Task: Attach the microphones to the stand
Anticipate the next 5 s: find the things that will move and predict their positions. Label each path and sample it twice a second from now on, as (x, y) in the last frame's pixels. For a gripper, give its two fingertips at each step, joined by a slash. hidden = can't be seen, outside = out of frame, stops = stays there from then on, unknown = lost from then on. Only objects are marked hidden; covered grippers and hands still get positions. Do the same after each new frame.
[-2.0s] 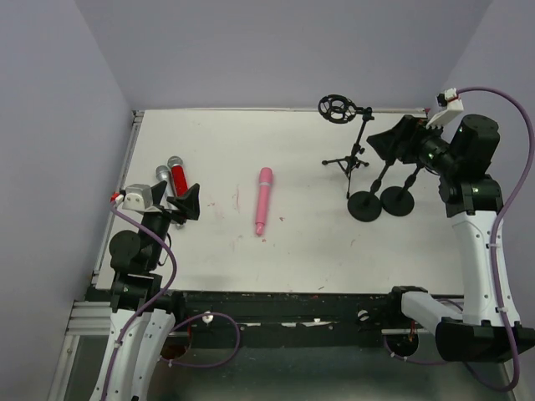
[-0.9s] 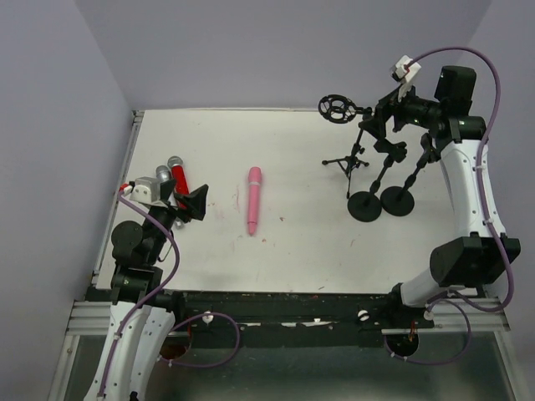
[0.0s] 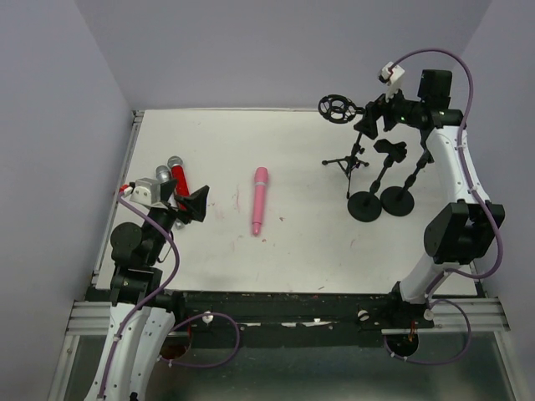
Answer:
black tripod stand with ring mount: (350, 141) (350, 141) (350, 141) (342, 138) (302, 155) (290, 168) (292, 175) stops
robot's left gripper: (178, 179)/(207, 185) (178, 179)/(207, 185) (178, 179)/(207, 185) (179, 179)/(208, 186) (180, 178)/(209, 185) (181, 178)/(210, 185) (186, 178)/(213, 185) (218, 196)/(240, 196) (247, 211)/(269, 210) (251, 215)/(267, 213) (252, 216)/(259, 216)
robot's right gripper: (354, 126)/(372, 109) (350, 129)/(363, 116) (351, 131)/(356, 126) (349, 125)/(351, 123) (295, 128)/(296, 125) (294, 160)/(295, 157) (298, 179)/(304, 159) (314, 181)/(324, 152) (320, 211)/(322, 180) (318, 223)/(319, 194) (318, 224)/(318, 195)

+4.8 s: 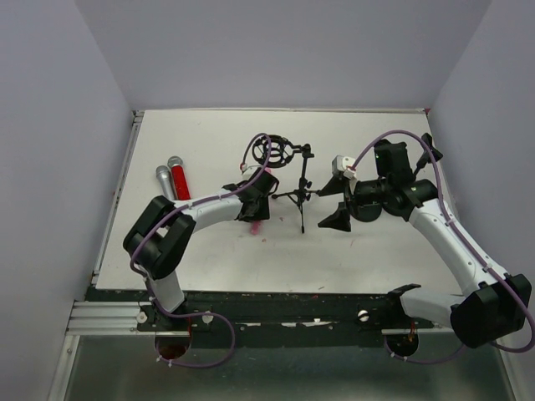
pink microphone: (260, 200) (252, 204) (235, 184) (218, 164) (204, 141) (269, 97) (310, 101) (322, 98) (312, 95) (284, 99) (275, 113)
robot's left gripper: (250, 217)/(263, 216) (243, 221)/(251, 220) (235, 211)/(244, 210) (228, 197)/(237, 196) (201, 171)/(211, 174) (255, 130)/(264, 139) (296, 137)/(304, 145) (308, 134)/(316, 142) (238, 144)/(267, 165) (200, 196)/(229, 210) (195, 193)/(225, 207)
robot's right gripper: (318, 224)/(319, 194) (318, 224)/(318, 195) (319, 223)/(319, 194) (319, 223)/(320, 194) (322, 194)/(323, 162) (314, 144)/(313, 119) (316, 118)/(312, 96) (311, 108)/(307, 100) (299, 99)/(299, 90) (268, 103)/(271, 93) (260, 121)/(263, 110)

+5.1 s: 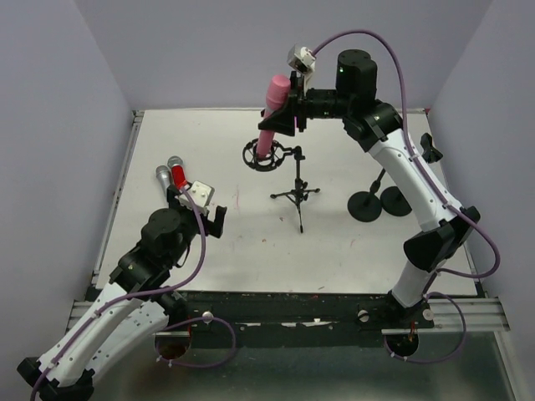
pink microphone: (272, 116) (273, 132) (269, 155) (269, 155) (269, 155) (269, 155) (269, 153) (271, 149) (270, 153) (222, 126) (179, 88)
black tripod stand with ring mount: (288, 180) (290, 180) (290, 180) (290, 180) (290, 180) (290, 180) (290, 178) (292, 176) (291, 177) (243, 153) (204, 118)
robot's left gripper: (196, 193)/(225, 207) (197, 193)/(226, 207) (200, 193)/(228, 207) (221, 196)/(245, 213) (277, 203)/(298, 215) (298, 181)/(314, 184) (298, 169)/(309, 170) (301, 160)/(311, 162) (305, 162)/(306, 162) (257, 139)/(258, 139) (211, 94)/(212, 94)
robot's right gripper: (259, 125)/(261, 113) (260, 141)/(263, 131) (262, 157)/(269, 131) (301, 157)/(310, 128) (322, 192)/(328, 164) (323, 221)/(328, 195) stops

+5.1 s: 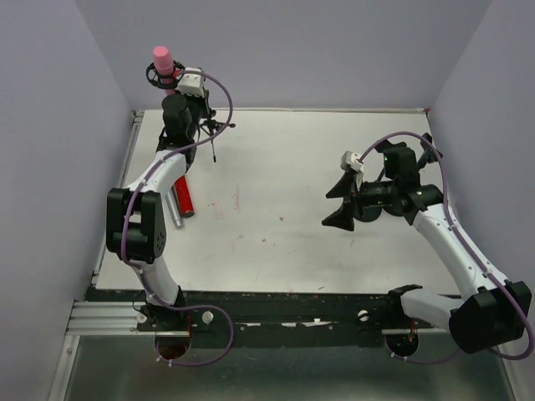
robot's left gripper: (206, 90)/(207, 90) (208, 97)/(209, 98) (196, 100)/(215, 102) (185, 123)/(209, 124) (191, 151)/(218, 162) (186, 184)/(213, 195) stops
robot's right gripper: (322, 221)/(327, 196) (322, 222)/(326, 198) (322, 223)/(326, 199) (323, 224)/(327, 200) (342, 192)/(356, 164) (383, 165)/(413, 152) (386, 161)/(410, 152) (389, 159)/(403, 153) (385, 160)/(413, 151) (390, 156)/(413, 130) (382, 156)/(393, 130)

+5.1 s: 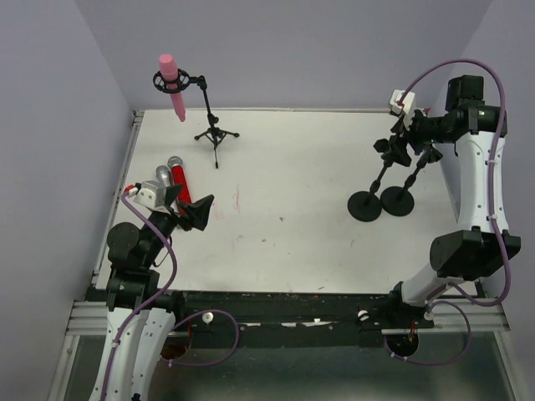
black round-base clip stand: (375, 184) (375, 184) (370, 180) (312, 182) (292, 189) stops
robot's left gripper: (184, 184)/(212, 194) (183, 183)/(212, 193) (183, 183)/(212, 193) (183, 183)/(212, 193) (183, 183)/(211, 192) (184, 183)/(212, 192) (190, 186)/(216, 189) (181, 187)/(203, 181) (177, 190)/(196, 185) (179, 200)/(196, 195) (190, 200)/(199, 198)
robot's right gripper: (381, 157)/(391, 131) (373, 154)/(377, 140) (366, 152)/(367, 146) (295, 164)/(294, 159) (281, 171)/(279, 156) (284, 161)/(289, 128) (327, 173)/(340, 146) (316, 200)/(327, 179) (316, 195)/(328, 173) stops

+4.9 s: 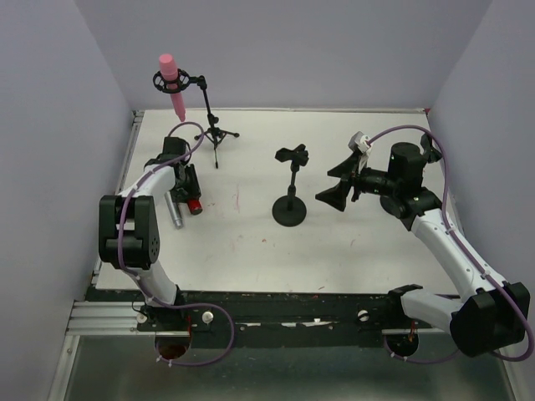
red microphone with silver head: (186, 185) (205, 198) (213, 204) (213, 204) (219, 216) (225, 226) (226, 227) (225, 226) (226, 210) (226, 181) (298, 147)
robot's left gripper: (186, 200)/(197, 197) (208, 216)/(217, 215) (205, 204)/(225, 202) (203, 197)/(219, 195) (212, 203)/(222, 203) (219, 218)/(235, 219) (222, 213)/(238, 215) (223, 216)/(234, 217) (223, 195)/(234, 197) (223, 168)/(234, 176) (297, 132)/(305, 144)
robot's right gripper: (316, 195)/(328, 173) (316, 195)/(328, 173) (316, 195)/(328, 172) (317, 194)/(328, 172) (317, 193)/(330, 171) (318, 194)/(330, 171) (318, 193)/(331, 170) (319, 194)/(331, 171) (322, 208)/(331, 182) (330, 196)/(331, 165) (321, 178)/(318, 152)

